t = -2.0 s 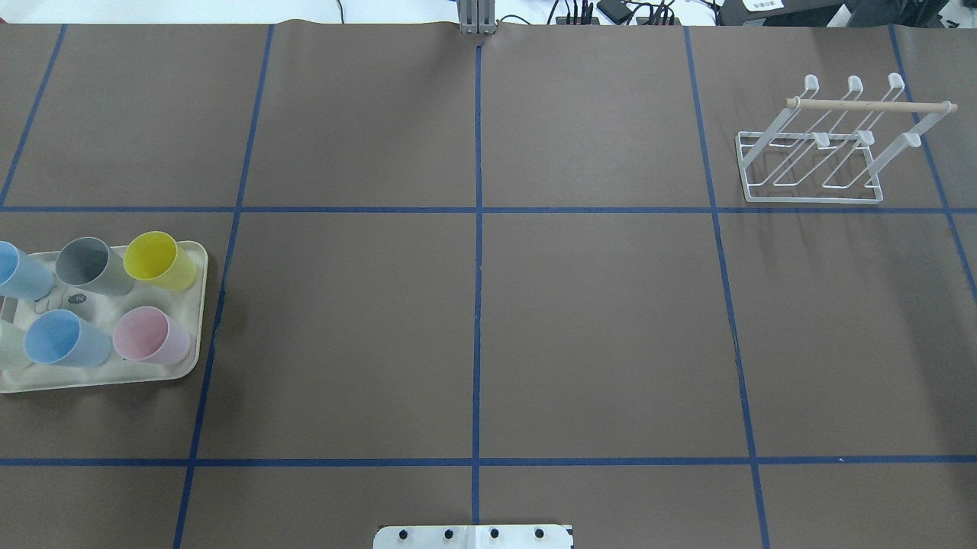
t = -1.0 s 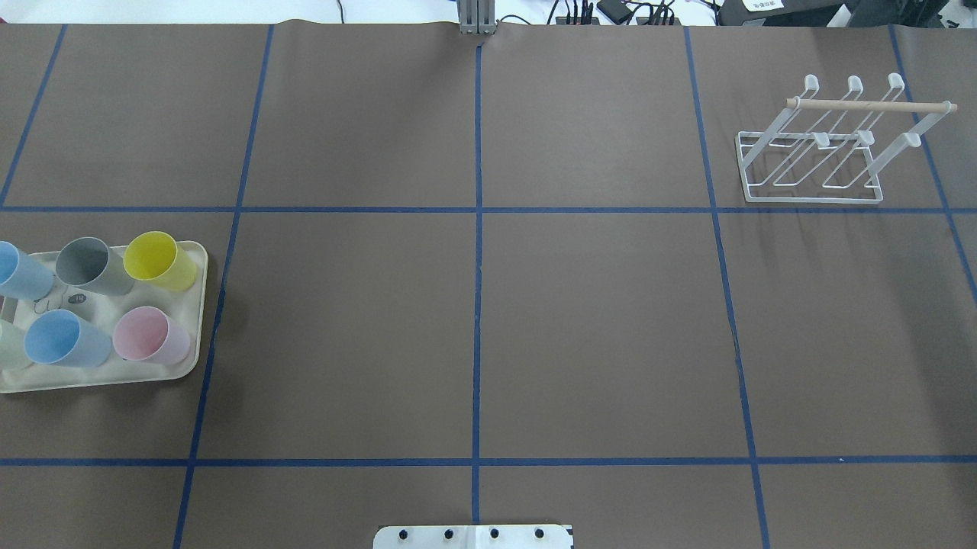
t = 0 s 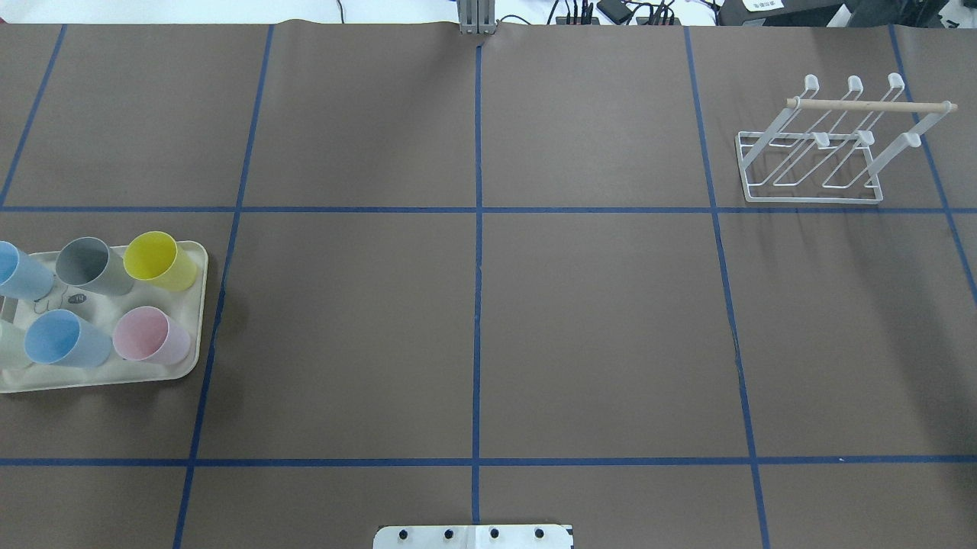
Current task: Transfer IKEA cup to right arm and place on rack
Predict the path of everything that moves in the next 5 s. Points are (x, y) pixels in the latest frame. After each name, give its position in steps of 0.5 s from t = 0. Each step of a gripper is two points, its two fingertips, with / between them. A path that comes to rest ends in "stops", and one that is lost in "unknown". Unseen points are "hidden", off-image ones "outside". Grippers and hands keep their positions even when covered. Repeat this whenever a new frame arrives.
light blue cup: (21, 273) (21, 273) (21, 273) (21, 273) (21, 273) (21, 273) (21, 272) (21, 270) (21, 269) (16, 248) (8, 213)
robot's left gripper: outside outside outside outside outside outside outside outside outside/(0, 258) outside outside
robot's right gripper: outside outside (971, 193)/outside (901, 215)/(943, 199) (824, 216)/(871, 206) (797, 223)/(841, 213) (793, 225)/(843, 213) (793, 226)/(843, 214) (794, 227)/(844, 216) (793, 226)/(843, 215) (759, 202)/(806, 183)

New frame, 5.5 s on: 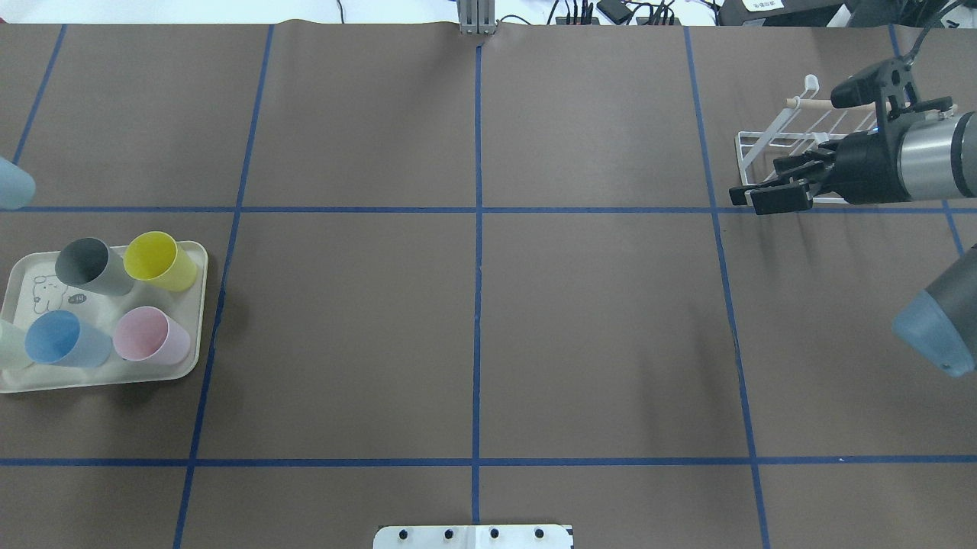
light blue cup: (0, 181) (115, 192) (230, 203) (380, 217) (444, 237) (457, 251) (459, 263) (462, 276) (463, 282) stops
robot's left gripper: outside (26, 134)/(27, 135) (167, 189)/(168, 189) (337, 215)/(338, 215) (414, 239)/(415, 238) (432, 253)/(433, 253) (433, 269)/(434, 269) (434, 274)/(435, 274) (437, 285)/(438, 285) stops
robot's right gripper: (717, 202)/(755, 172) (644, 221)/(682, 185) (535, 267)/(573, 223) (476, 312)/(514, 258) (468, 323)/(502, 266) (456, 320)/(491, 261) (455, 319)/(490, 261) (454, 322)/(489, 263) (453, 324)/(488, 265) (455, 319)/(483, 269) (456, 318)/(481, 274)

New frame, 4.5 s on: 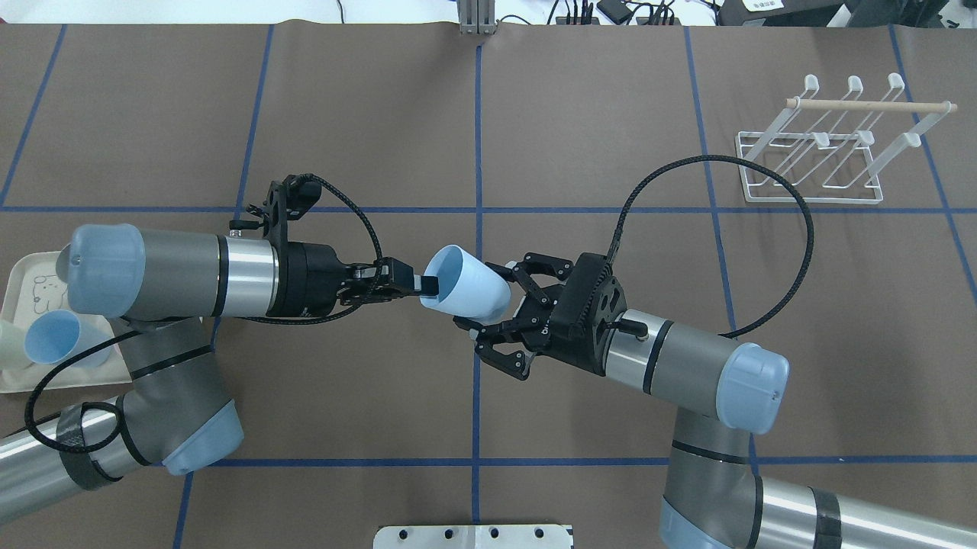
light blue cup: (464, 285) (464, 284) (487, 262) (514, 238) (586, 193) (735, 131) (859, 80) (887, 61) (908, 49) (888, 70) (881, 74)
robot's left gripper: (437, 287)/(438, 287) (436, 286)/(442, 285) (390, 257)/(425, 248) (282, 195)/(317, 195) (138, 151)/(174, 167) (79, 142)/(119, 164) (72, 146)/(112, 169) stops
robot's right gripper: (455, 320)/(484, 269) (456, 318)/(481, 274) (457, 312)/(482, 269) (495, 277)/(522, 238) (604, 218)/(634, 180) (760, 158)/(777, 111) (911, 80)/(909, 28) (932, 29)/outside (937, 55)/(920, 12) (921, 74)/(902, 34) (913, 79)/(894, 40)

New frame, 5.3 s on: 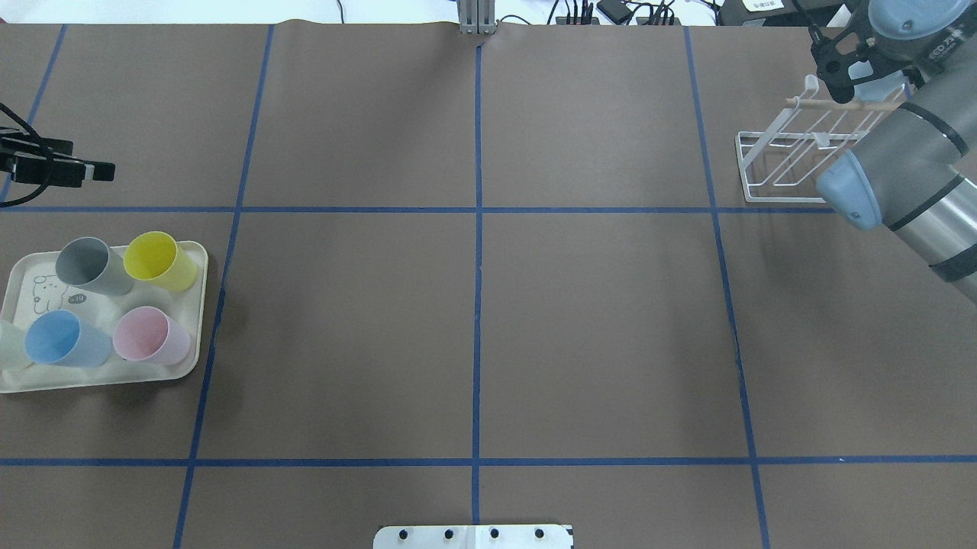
light blue cup: (876, 76) (869, 80) (861, 83) (846, 96) (840, 102) (841, 101) (841, 101) (841, 101) (841, 101) hidden hidden
robot's left gripper: (75, 150)/(114, 173) (75, 150)/(114, 173) (75, 151)/(114, 173) (75, 151)/(114, 173) (75, 151)/(114, 173) (57, 147)/(100, 171) (30, 158)/(80, 185) (49, 200)/(97, 228) (43, 230)/(87, 257) (75, 249)/(87, 257) (75, 240)/(76, 241)
robot's right gripper: (912, 82)/(892, 44) (905, 85)/(885, 48) (899, 85)/(879, 47) (901, 89)/(875, 38) (893, 82)/(870, 27) (847, 100)/(848, 35) (779, 130)/(809, 69) (734, 157)/(773, 105) (728, 165)/(765, 113) stops

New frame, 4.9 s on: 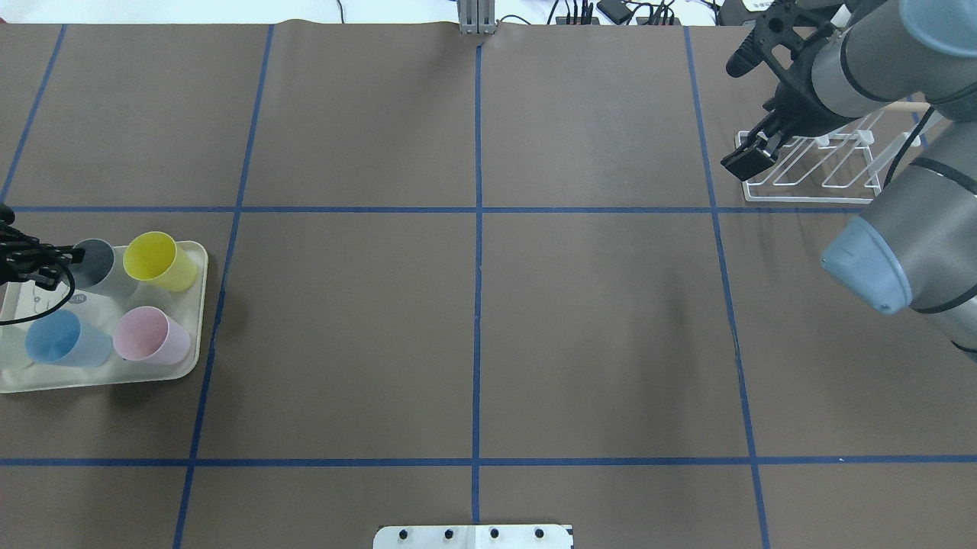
grey cup: (99, 268) (59, 185) (128, 161) (287, 189) (425, 230) (465, 227) (475, 232) (479, 244) (476, 251) (473, 258) (478, 264)
robot's left gripper: (81, 249)/(82, 250) (30, 172)/(32, 173) (64, 136)/(65, 137) (245, 177)/(246, 177) (387, 226)/(388, 226) (436, 226)/(437, 225) (445, 230)/(446, 230) (449, 243)/(450, 243) (448, 249)/(449, 248) (447, 260)/(448, 259) (451, 263)/(452, 263)
robot's right gripper: (724, 168)/(761, 116) (696, 185)/(731, 133) (627, 208)/(661, 160) (556, 236)/(589, 187) (509, 271)/(540, 219) (483, 307)/(515, 252) (474, 316)/(506, 258) (472, 314)/(504, 256) stops

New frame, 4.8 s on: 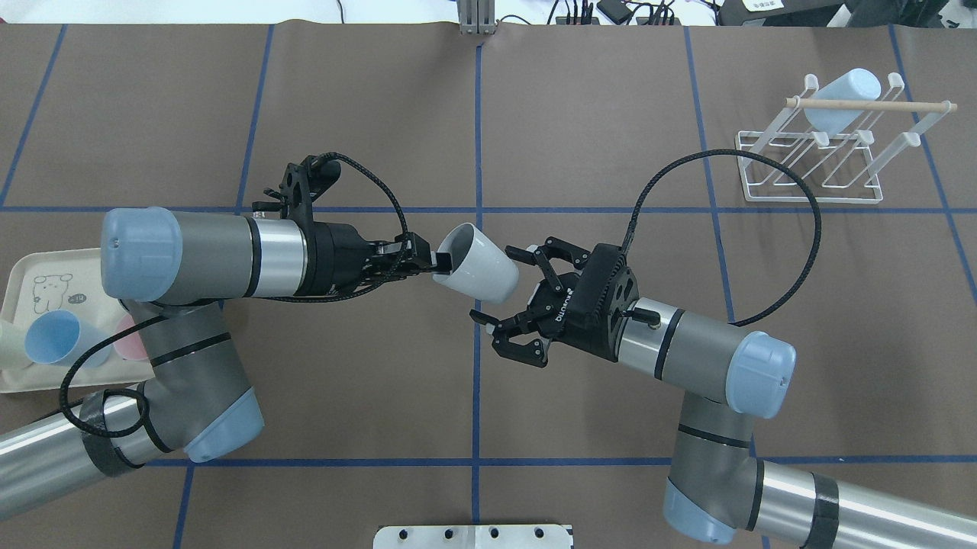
grey cup: (476, 264) (480, 264) (481, 264) (489, 274) (530, 233) (574, 187) (654, 131) (751, 74) (812, 40) (817, 43) (813, 57)
robot's left gripper: (449, 263)/(450, 263) (453, 263)/(454, 262) (455, 263)/(456, 262) (435, 265)/(456, 258) (338, 242)/(375, 236) (204, 207)/(238, 216) (70, 177)/(105, 200) (7, 178)/(43, 207) (1, 182)/(38, 211) outside/(34, 216) outside/(29, 221)
robot's right gripper: (470, 312)/(502, 254) (467, 308)/(497, 255) (466, 304)/(492, 259) (476, 307)/(499, 264) (500, 284)/(525, 246) (554, 229)/(583, 194) (649, 172)/(680, 133) (774, 111)/(792, 60) (851, 53)/outside (866, 49)/(850, 3) (854, 59)/(837, 16)

